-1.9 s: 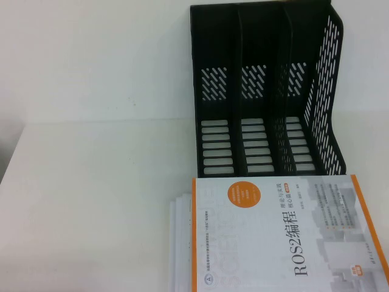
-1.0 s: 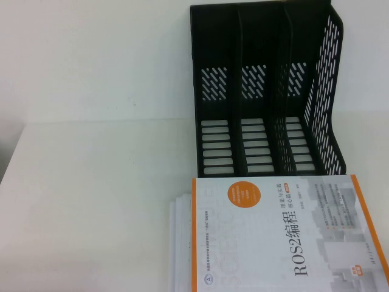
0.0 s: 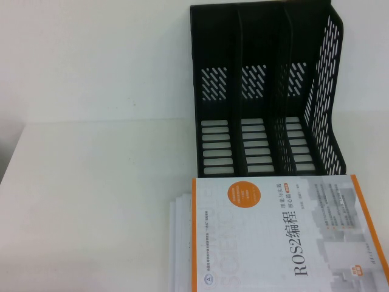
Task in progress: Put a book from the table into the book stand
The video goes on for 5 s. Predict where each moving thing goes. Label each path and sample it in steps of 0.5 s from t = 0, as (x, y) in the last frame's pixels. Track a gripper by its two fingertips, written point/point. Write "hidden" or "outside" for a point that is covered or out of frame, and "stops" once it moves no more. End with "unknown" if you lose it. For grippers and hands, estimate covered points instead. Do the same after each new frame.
white and orange ROS2 book: (283, 235) (283, 235) (283, 235) (283, 235) (283, 235) (283, 235) (283, 235) (279, 235) (268, 235) (263, 234) (262, 234)
robot's left gripper: outside outside outside outside outside outside (101, 234)/(101, 234) (134, 208)/(135, 208) (133, 195)/(133, 195) (129, 184)/(137, 175) (136, 200)/(150, 182)
robot's right gripper: outside outside outside outside outside outside outside (378, 237)/(378, 237) (364, 234)/(364, 234) (355, 223)/(355, 223) (355, 221)/(355, 221)

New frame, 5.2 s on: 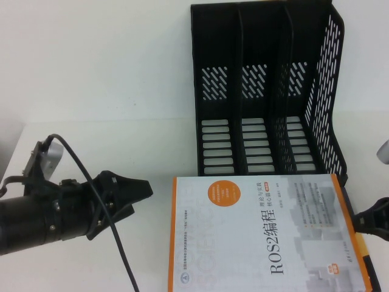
white and orange ROS2 book: (262, 234) (235, 232) (234, 232) (233, 232) (232, 232) (222, 233) (207, 224) (195, 207) (184, 190) (169, 126) (160, 49)
robot's left gripper: (139, 204)/(153, 188) (137, 204)/(151, 186) (131, 228)/(141, 205) (137, 239)/(145, 214) (151, 248)/(160, 220) (166, 257)/(177, 230) (169, 250)/(174, 236) (164, 241)/(168, 228) (139, 178)/(143, 167) (130, 106)/(133, 102) outside
robot's right gripper: (353, 224)/(353, 224) (323, 228)/(323, 228) (322, 228)/(323, 228) (321, 226)/(321, 226) (320, 226)/(320, 226) (314, 227)/(314, 227) (304, 230)/(304, 230) (304, 228)/(304, 228) (305, 227)/(305, 227) (307, 225)/(307, 225) (339, 166)/(339, 166)

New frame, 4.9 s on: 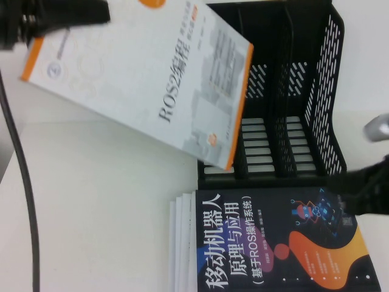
white and orange ROS2 book: (152, 57) (193, 16) (225, 43) (240, 65) (243, 84) (251, 94) stops
robot's left gripper: (109, 14)/(113, 9) outside outside (223, 33)/(231, 31) (230, 47)/(236, 44) (230, 66)/(249, 60) outside outside (122, 135)/(123, 135) (121, 165)/(121, 165) (10, 185)/(11, 185)
robot's right gripper: (328, 181)/(328, 181) outside outside outside outside outside outside outside outside outside outside

